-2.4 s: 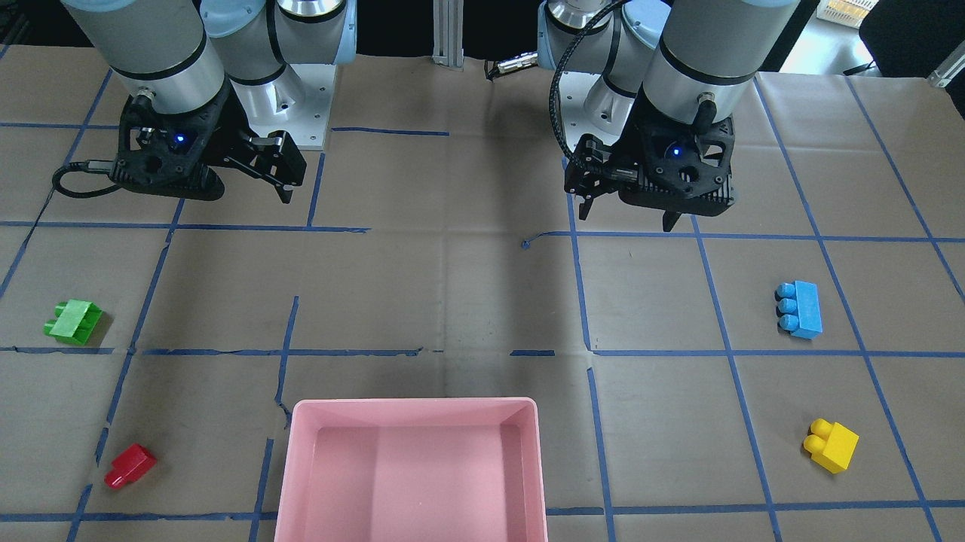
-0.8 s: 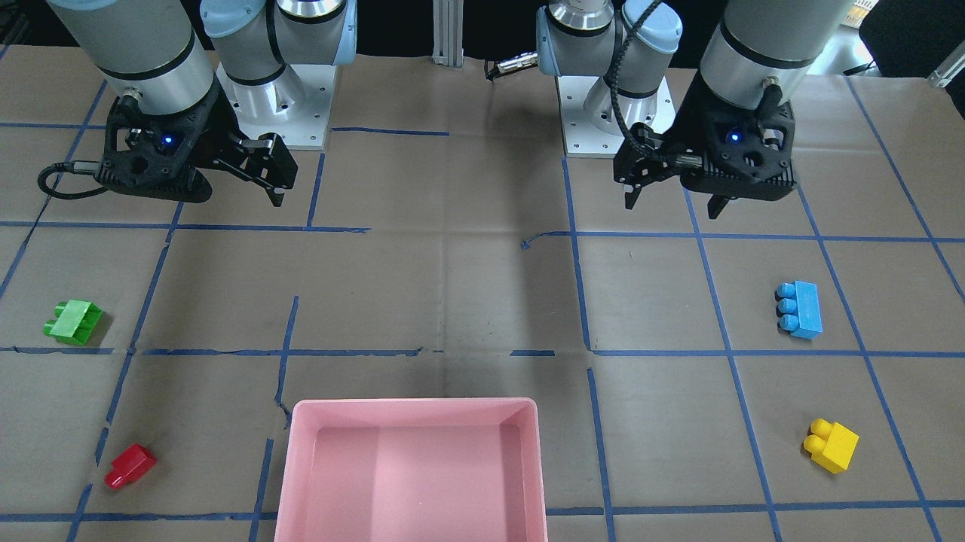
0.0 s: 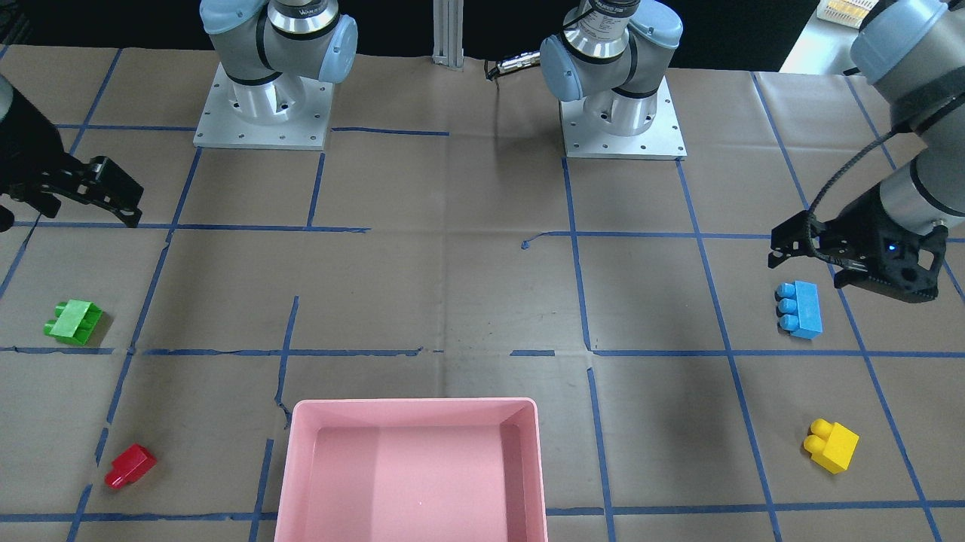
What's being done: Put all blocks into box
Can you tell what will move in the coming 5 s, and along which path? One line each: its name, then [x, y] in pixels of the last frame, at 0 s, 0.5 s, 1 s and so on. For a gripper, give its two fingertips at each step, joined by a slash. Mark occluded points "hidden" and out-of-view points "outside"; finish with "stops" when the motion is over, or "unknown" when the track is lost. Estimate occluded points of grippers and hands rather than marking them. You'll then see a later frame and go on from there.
blue block: [799, 309] [799, 310] [799, 312] [801, 314] [808, 317] [814, 321] [775, 355] [705, 402] [628, 444] [532, 469] [500, 492]
green block: [74, 321] [74, 321] [74, 321] [74, 321] [72, 322] [71, 324] [67, 326] [61, 331] [47, 337] [15, 347] [7, 353]
robot's left gripper: [828, 281]/[767, 264] [857, 331]/[801, 309] [838, 325]/[788, 305] [820, 319]/[774, 301] [816, 318]/[778, 304] [801, 316]/[796, 314] [791, 329]/[786, 328] [726, 377]/[721, 376] [604, 437]/[598, 438] [508, 465]/[500, 467] [523, 457]/[469, 466]
robot's right gripper: [137, 222]/[62, 212] [41, 230]/outside [24, 281]/outside [64, 318]/[3, 314] [97, 322]/[41, 318] [102, 317]/[50, 314] [98, 319]/[59, 315] [78, 327]/[54, 325] [64, 328]/[56, 327] [25, 338]/[16, 337] outside

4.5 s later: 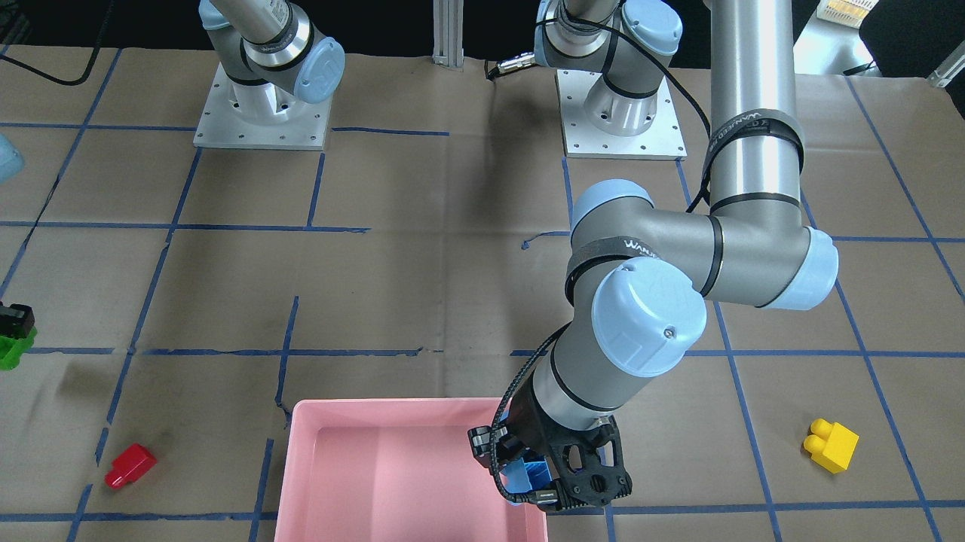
blue block: [523, 471] [497, 494] [480, 509] stops
green block: [12, 348] [7, 353] [42, 369] [166, 405] [289, 434] [412, 464] stops
yellow block: [831, 444] [831, 444] [831, 444] [831, 444] [831, 444] [831, 444] [830, 446] [830, 446] [831, 443] [694, 453] [569, 461]
robot's left gripper: [506, 465]/[496, 467] [527, 457]/[470, 466] [631, 473]/[566, 481] [766, 465]/[705, 460] [862, 449]/[799, 426] [867, 449]/[810, 418] [854, 459]/[800, 425] [838, 455]/[800, 433] [829, 441]/[791, 426] [716, 445]/[673, 442] [563, 450]/[519, 455]
robot's right gripper: [20, 339]/[11, 338] outside [48, 371]/[36, 371] [258, 400]/[247, 401] [383, 443]/[367, 446] [417, 448]/[358, 459] [379, 416]/[307, 425] [266, 422]/[191, 420] [154, 451]/[88, 433] [138, 465]/[86, 437] [143, 475]/[98, 443]

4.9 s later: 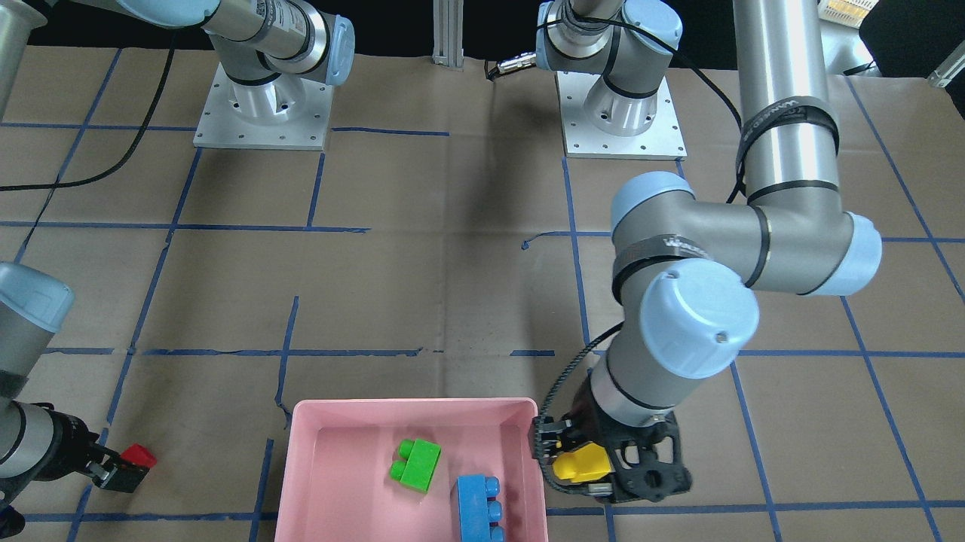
yellow block: [581, 462] [531, 455] [481, 448] [463, 446] stops
red block: [130, 465] [128, 464] [127, 463] [138, 466] [156, 471] [253, 462] [355, 450] [347, 450] [338, 450] stops
robot's left gripper: [595, 450]/[551, 455] [506, 448]/[459, 450] [526, 429]/[469, 429] [601, 336]/[536, 331] [647, 247]/[570, 242] [686, 214]/[610, 210] stops
robot's right gripper: [142, 472]/[96, 441] [142, 481]/[100, 448] [134, 476]/[113, 460] [107, 487]/[90, 474] [120, 492]/[97, 480] [284, 468]/[257, 461] [377, 455]/[352, 449] [396, 459]/[336, 444] [374, 437]/[301, 426] [307, 356]/[229, 351] [274, 248]/[195, 245]

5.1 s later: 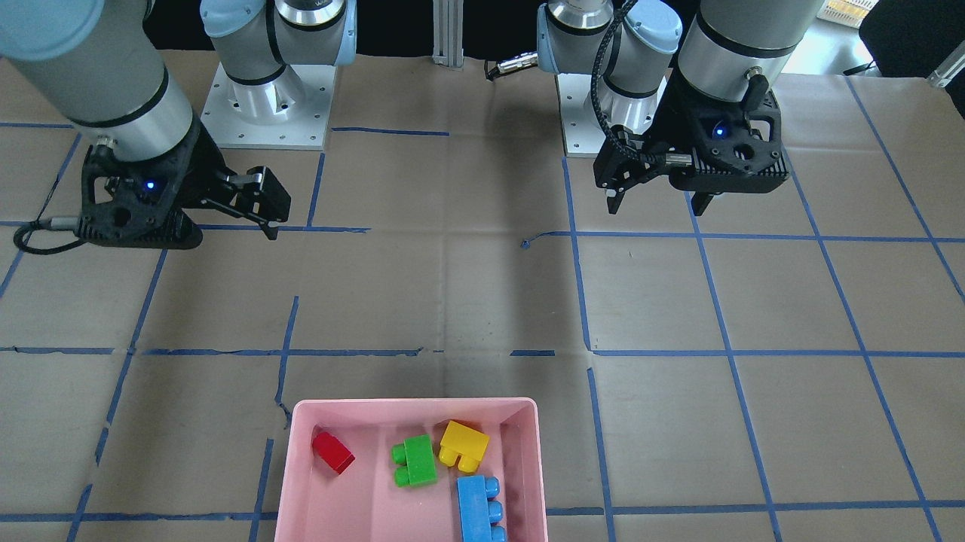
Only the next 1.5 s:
robot's right gripper: [275, 239]/[196, 236] [279, 196]/[202, 191] stops

